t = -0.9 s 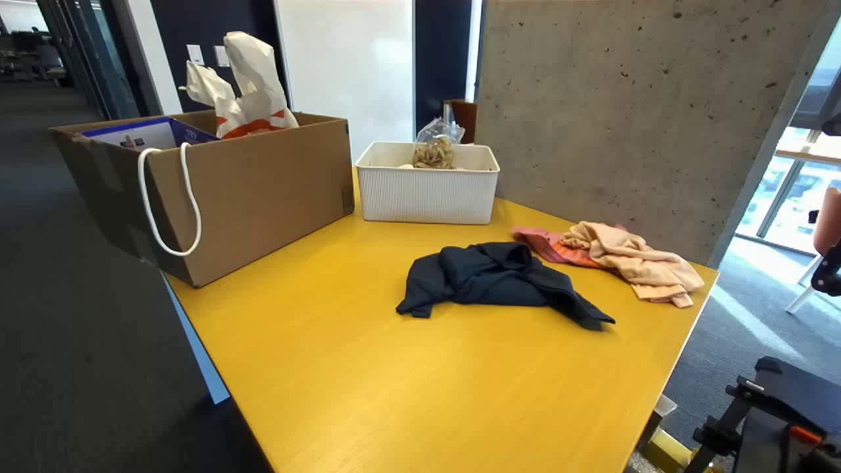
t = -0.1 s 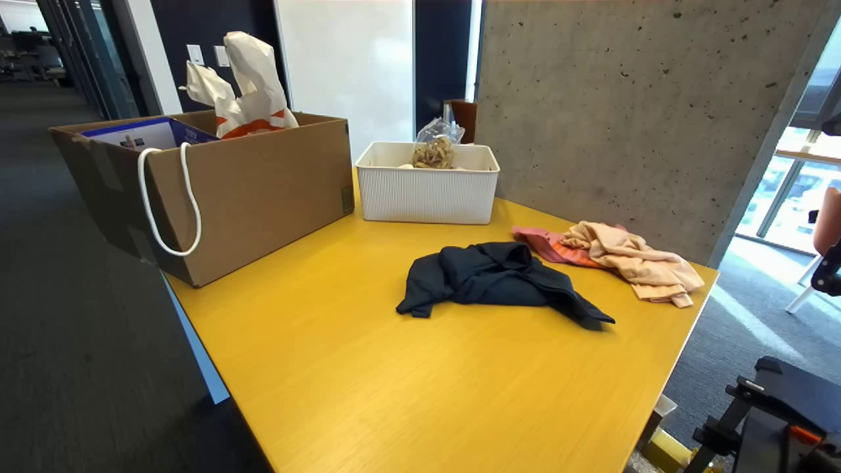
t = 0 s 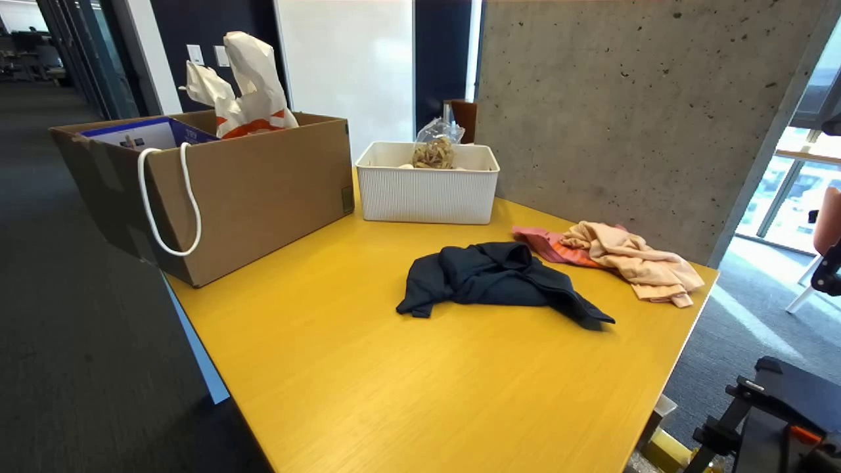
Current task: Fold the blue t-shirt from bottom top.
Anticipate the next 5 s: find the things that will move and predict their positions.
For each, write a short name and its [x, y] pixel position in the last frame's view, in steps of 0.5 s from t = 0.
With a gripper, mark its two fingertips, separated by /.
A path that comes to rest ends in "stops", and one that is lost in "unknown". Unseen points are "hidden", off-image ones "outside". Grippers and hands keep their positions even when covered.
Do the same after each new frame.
gripper: outside [792, 82]/[793, 44] [669, 161]/[637, 164] [613, 184]/[587, 196] [606, 216]/[586, 234] [600, 219]/[580, 238] [605, 270]/[590, 293] [607, 276]/[596, 301] [583, 286]/[575, 311] [565, 298]/[559, 315] [575, 315]/[574, 318]

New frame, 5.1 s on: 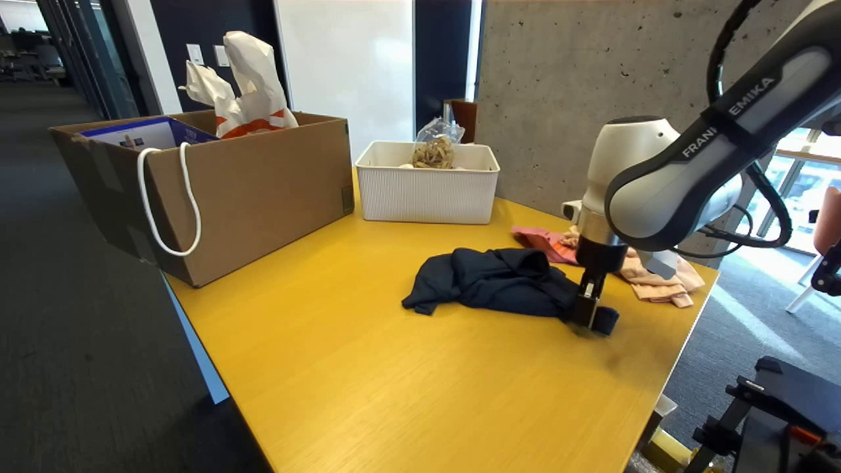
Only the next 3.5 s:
dark blue t-shirt: [503, 284] [512, 269] [521, 254] [530, 241] [530, 256] [521, 273] [521, 282] [527, 288]
gripper: [583, 319]/[583, 322] [607, 289]/[607, 289] [582, 196]/[582, 196] [563, 168]/[563, 168] [552, 192]/[552, 192] [513, 233]/[513, 233] [510, 277]/[510, 277] [520, 284]/[515, 292]

